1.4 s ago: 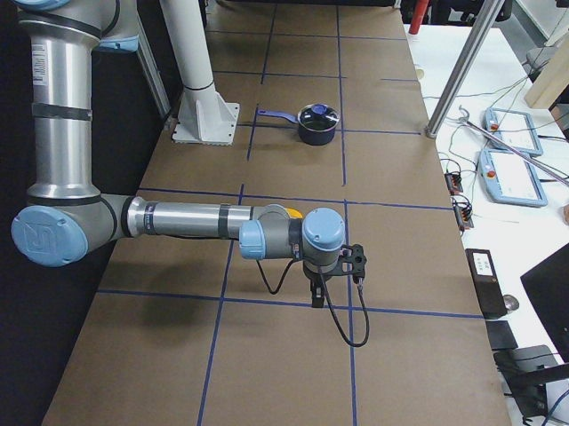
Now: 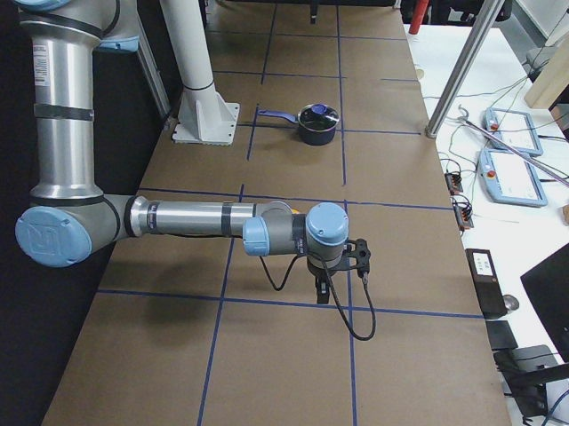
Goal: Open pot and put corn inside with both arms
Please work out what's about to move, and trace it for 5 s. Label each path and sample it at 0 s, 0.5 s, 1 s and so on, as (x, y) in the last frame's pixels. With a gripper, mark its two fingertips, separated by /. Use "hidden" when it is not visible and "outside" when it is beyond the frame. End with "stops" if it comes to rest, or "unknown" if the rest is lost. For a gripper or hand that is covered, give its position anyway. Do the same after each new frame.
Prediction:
glass lid with blue knob: (318, 116) (318, 116) (318, 116) (318, 116) (318, 116) (318, 116) (318, 116) (318, 116) (319, 110) (319, 99) (316, 91)
robot's left gripper: (311, 15)/(312, 23) (312, 44)/(313, 54) (317, 66)/(320, 77) (317, 84)/(320, 95) (318, 95)/(322, 107) (317, 101)/(320, 113) (316, 104)/(320, 116) (316, 105)/(319, 117) (317, 104)/(320, 113) (319, 89)/(322, 96) (316, 75)/(318, 83)
robot's right gripper: (321, 265)/(322, 296) (322, 261)/(323, 292) (321, 258)/(323, 289) (323, 246)/(325, 276) (323, 242)/(325, 273) (323, 242)/(325, 273) (324, 242)/(326, 272) (325, 241)/(326, 272) (325, 241)/(327, 271) (329, 235)/(330, 265) (326, 204)/(325, 232)

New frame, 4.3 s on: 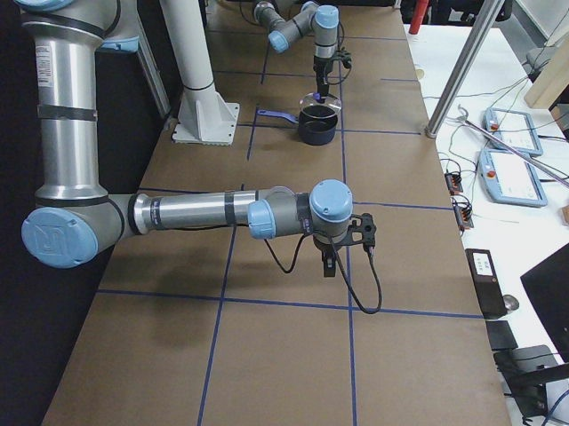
glass lid with blue knob: (320, 103) (317, 94) (314, 85) (314, 86) (314, 88) stops
yellow corn cob: hidden hidden (284, 214) (284, 214) (284, 214) (284, 214) (284, 214) (284, 214) (284, 214) (286, 209) (291, 198)
robot's left gripper: (319, 95)/(321, 103) (318, 80)/(320, 87) (313, 74)/(314, 82) (312, 79)/(313, 86) (312, 82)/(313, 89) (312, 79)/(312, 88) (313, 71)/(315, 81) (314, 60)/(316, 70) (315, 56)/(317, 65) (313, 53)/(316, 62) (315, 49)/(317, 58)
robot's right gripper: (327, 239)/(329, 269) (329, 218)/(329, 247) (322, 192)/(321, 218) (320, 184)/(317, 207) (316, 184)/(314, 207) (315, 184)/(313, 207) (311, 187)/(308, 209) (298, 192)/(296, 212) (285, 202)/(282, 222) (283, 206)/(281, 221) (283, 205)/(282, 213)

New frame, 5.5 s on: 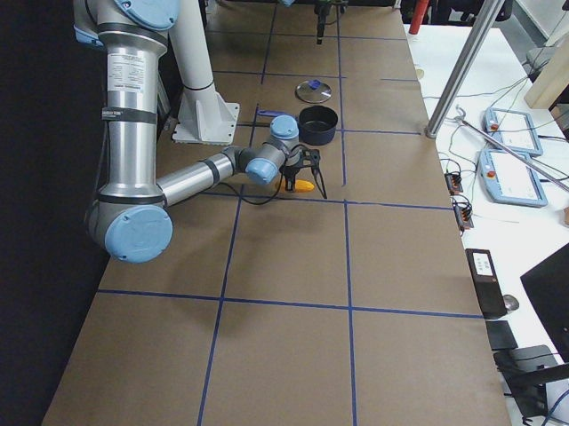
yellow corn cob: (296, 185) (304, 162) (312, 138) (321, 114) (318, 118) (316, 124) stops
robot's left gripper: (319, 35)/(318, 44) (320, 24)/(317, 33) (320, 18)/(316, 27) (320, 8)/(315, 16) (318, 2)/(313, 10) outside/(311, 6) outside/(312, 1) stops
robot's right gripper: (293, 183)/(292, 191) (312, 141)/(312, 149) (322, 114)/(321, 121) (319, 111)/(318, 118) (319, 108)/(317, 115) (321, 101)/(318, 116) (330, 114)/(328, 131) (341, 155)/(345, 176) (344, 211)/(351, 236) (327, 253)/(330, 283) (311, 271)/(312, 302)

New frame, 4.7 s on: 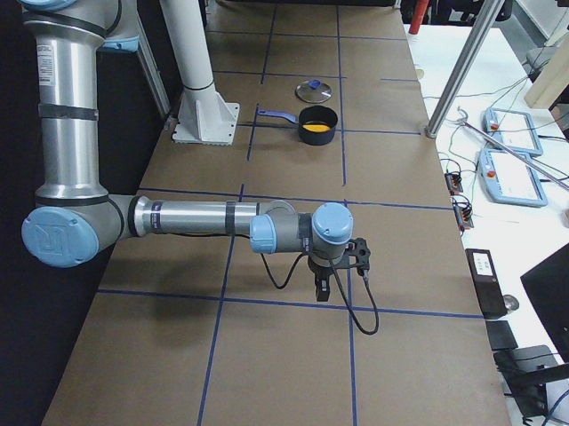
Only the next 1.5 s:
robot's right gripper: (318, 264)/(320, 294) (310, 273)/(311, 304) stops

